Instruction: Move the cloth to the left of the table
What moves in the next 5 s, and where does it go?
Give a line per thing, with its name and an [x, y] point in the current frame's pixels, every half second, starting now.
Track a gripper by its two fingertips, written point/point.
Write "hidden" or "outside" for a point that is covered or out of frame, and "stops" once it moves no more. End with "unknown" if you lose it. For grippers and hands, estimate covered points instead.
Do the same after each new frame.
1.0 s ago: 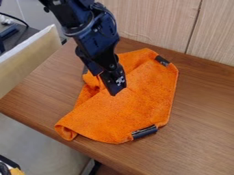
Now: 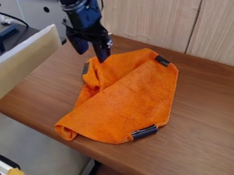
orange cloth: [123, 95] [123, 95] [123, 95] [123, 95] [123, 94] [119, 89] [105, 73] [98, 73] [97, 77] [96, 79] [95, 79]
black robot gripper: [81, 54]/[101, 63] [73, 64]/[95, 70] [70, 75]/[91, 79] [76, 73]/[91, 77] [81, 71]/[90, 74] [79, 55]/[86, 57] [65, 29]/[72, 31] [50, 42]/[56, 44] [43, 60]/[49, 60] [32, 65]/[48, 62] [27, 68]/[48, 64]

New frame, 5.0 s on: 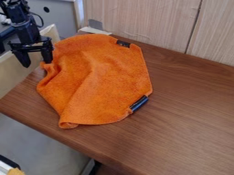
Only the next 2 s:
black robot gripper: [27, 68]/[48, 64] [26, 64]/[48, 61] [23, 41]/[46, 42] [25, 37]/[48, 39] [26, 37]/[48, 38]

